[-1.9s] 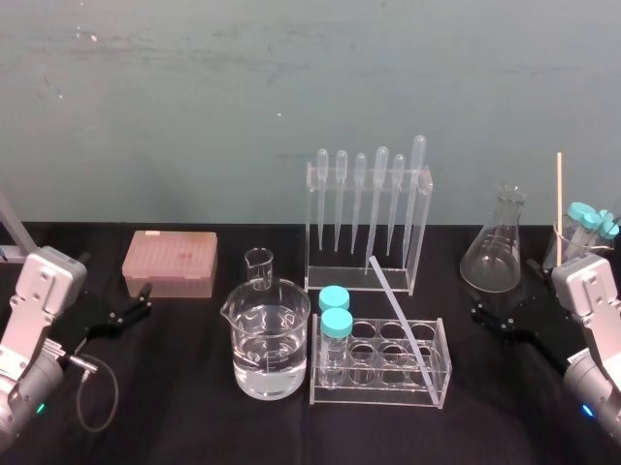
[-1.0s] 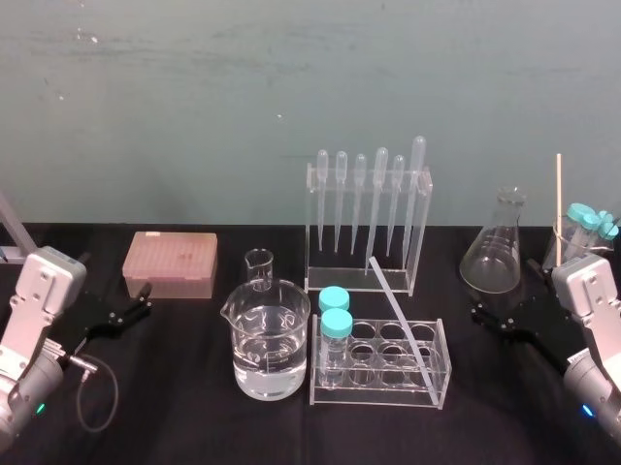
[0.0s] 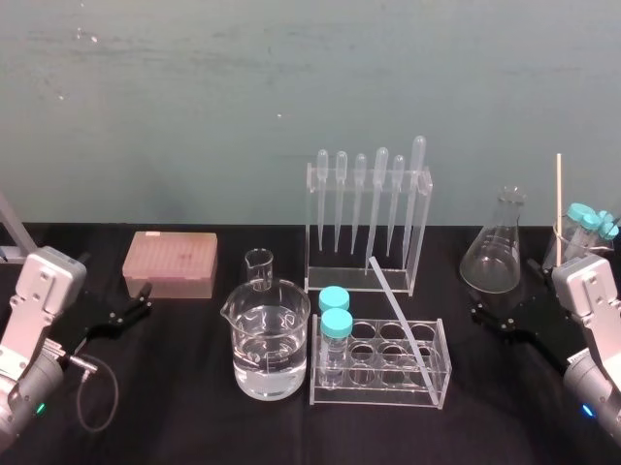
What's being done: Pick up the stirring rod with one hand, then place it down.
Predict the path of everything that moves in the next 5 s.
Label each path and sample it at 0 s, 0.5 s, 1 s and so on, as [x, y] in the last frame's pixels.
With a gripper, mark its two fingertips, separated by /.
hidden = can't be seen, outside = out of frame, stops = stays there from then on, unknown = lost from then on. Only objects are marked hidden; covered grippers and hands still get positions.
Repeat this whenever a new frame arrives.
translucent white stirring rod: [405, 330] [405, 330] [405, 330] [405, 330] [405, 330] [405, 330] [405, 330] [405, 330] [406, 329] [409, 310] [420, 252]
robot's right gripper: [471, 290]/[524, 263] [471, 290]/[524, 263] [471, 290]/[524, 263] [451, 243]/[507, 209] [366, 264]/[408, 227] [360, 293]/[396, 270] [359, 294]/[395, 272] [363, 291]/[389, 274] [373, 286]/[383, 280] [382, 276]/[386, 274] [410, 185]/[414, 183]

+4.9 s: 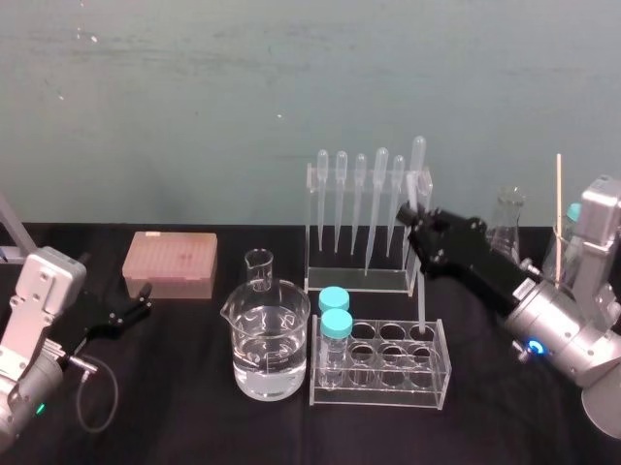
translucent white stirring rod: [417, 254] [432, 245] [441, 239] [441, 237] [441, 236] [441, 236] [441, 236] [441, 236] [436, 249] [424, 278] [415, 304]
robot's right gripper: [401, 206]/[405, 203] [433, 178]/[437, 175] [431, 194]/[435, 191] [431, 192]/[435, 190] [431, 191]/[435, 189] [431, 191]/[435, 189] [431, 191]/[435, 189] [431, 191]/[435, 189] [426, 196]/[430, 193] [406, 233]/[409, 230] [385, 265]/[387, 261]

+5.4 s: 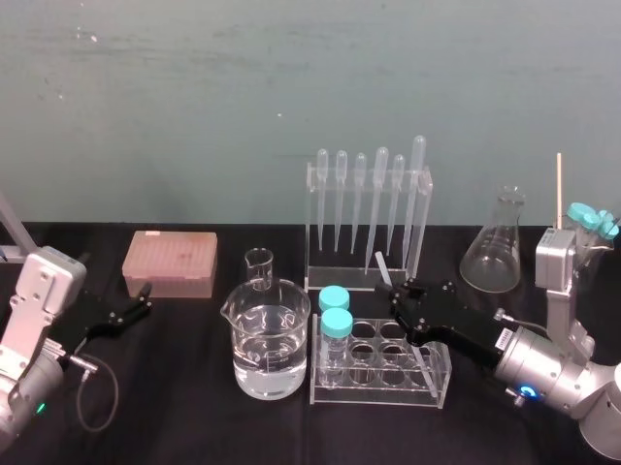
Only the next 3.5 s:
robot's right gripper: [376, 284]/[379, 281] [375, 283]/[380, 277] [365, 288]/[383, 267] [360, 296]/[390, 261] [360, 293]/[391, 258] [422, 211]/[470, 181] [459, 287]/[506, 269] [458, 287]/[505, 269]

